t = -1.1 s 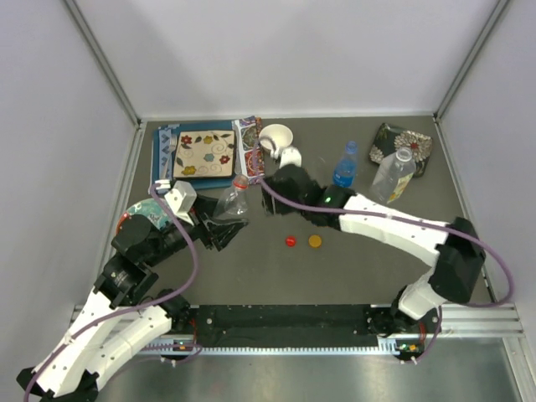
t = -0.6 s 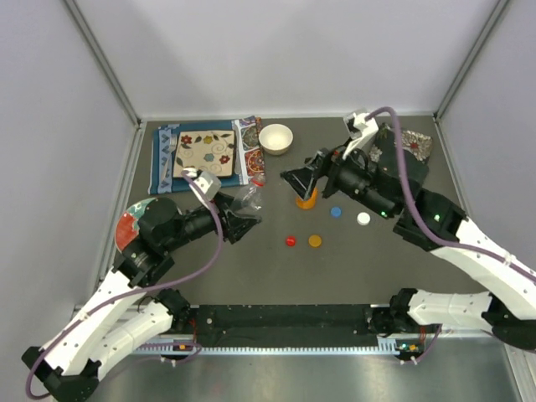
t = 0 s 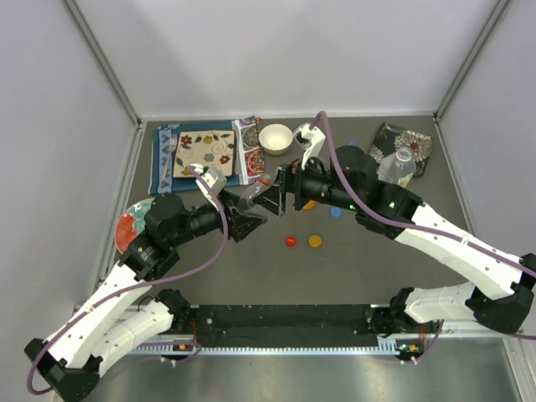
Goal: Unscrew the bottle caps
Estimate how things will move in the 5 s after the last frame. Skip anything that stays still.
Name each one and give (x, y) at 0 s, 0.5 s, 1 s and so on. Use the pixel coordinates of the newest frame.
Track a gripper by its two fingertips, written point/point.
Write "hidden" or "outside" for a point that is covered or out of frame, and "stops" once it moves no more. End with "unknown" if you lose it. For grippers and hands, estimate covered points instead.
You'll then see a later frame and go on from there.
clear plastic bottle with red neck ring: (252, 199) (254, 199) (255, 199) (271, 197) hidden hidden hidden hidden hidden hidden (276, 204)
robot's left gripper: (255, 204)/(266, 217) (256, 205)/(267, 218) (255, 204)/(267, 218) (211, 194)/(239, 205) (193, 201)/(222, 208) (197, 205)/(226, 213) (199, 207)/(227, 214) stops
robot's right gripper: (254, 198)/(272, 185) (253, 190)/(266, 182) (253, 184)/(260, 180) (274, 175)/(283, 171) (269, 180)/(277, 175) (265, 184)/(273, 180) (268, 188)/(276, 185) (267, 192)/(280, 187) (268, 194)/(282, 188) (267, 196)/(284, 189) (257, 169)/(284, 159)

